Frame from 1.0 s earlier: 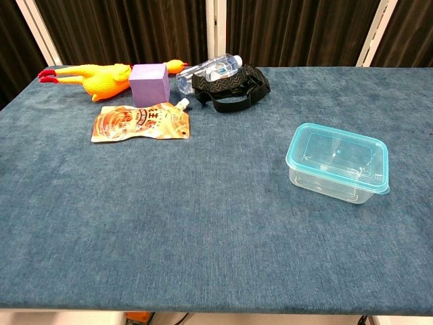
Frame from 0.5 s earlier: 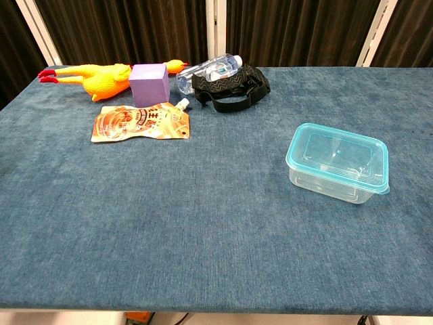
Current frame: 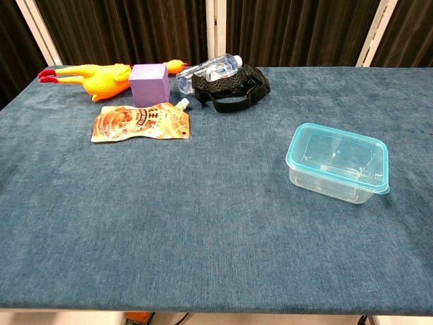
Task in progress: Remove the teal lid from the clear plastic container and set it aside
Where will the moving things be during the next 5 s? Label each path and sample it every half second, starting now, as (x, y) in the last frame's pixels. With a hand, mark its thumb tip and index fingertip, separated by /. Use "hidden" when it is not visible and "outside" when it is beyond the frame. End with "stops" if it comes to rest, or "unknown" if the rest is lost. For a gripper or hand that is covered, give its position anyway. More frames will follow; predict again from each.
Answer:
teal plastic lid: (338, 156) (319, 158) (288, 162) (288, 162) (288, 162) (288, 162) (292, 163) (296, 163) (296, 163) (296, 160) (295, 156)
clear plastic container: (336, 166) (317, 167) (287, 171) (287, 171) (287, 171) (287, 171) (292, 172) (294, 172) stops
left robot hand: outside outside outside (189, 185)/(252, 103) (224, 190)/(281, 118) (244, 192)/(290, 127) (255, 194)/(290, 133) (258, 195)/(292, 133) (259, 196)/(293, 133) (259, 196)/(291, 133) (257, 195)/(289, 133)
right robot hand: outside (386, 175)/(353, 112) (377, 165)/(340, 97) outside outside (432, 152)/(413, 66) (384, 181)/(344, 98) (347, 204)/(306, 114) (337, 201)/(299, 112) (336, 195)/(300, 104) (338, 185)/(303, 94)

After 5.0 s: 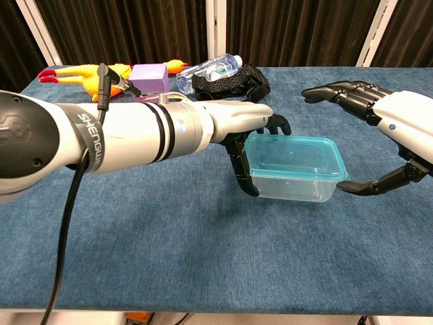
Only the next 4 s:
teal plastic lid: (295, 156) (297, 155) (299, 152) (299, 140) (299, 134) (302, 118) (351, 75) (369, 109) (336, 116)
clear plastic container: (294, 169) (295, 168) (297, 169) (297, 168) (298, 171) (300, 179) (319, 185) stops
left robot hand: (257, 195)/(289, 133) (258, 196)/(290, 134) (258, 196)/(292, 135) (257, 194)/(291, 132) (248, 186)/(288, 118) (222, 175)/(258, 108) (174, 136)/(203, 68) (93, 112)/(115, 42) outside
right robot hand: (338, 185)/(303, 94) (340, 179)/(306, 86) (342, 173)/(308, 88) (342, 150)/(314, 112) (342, 131)/(319, 127) (343, 100)/(325, 101) (389, 42)/(373, 45) (395, 77)/(374, 64) outside

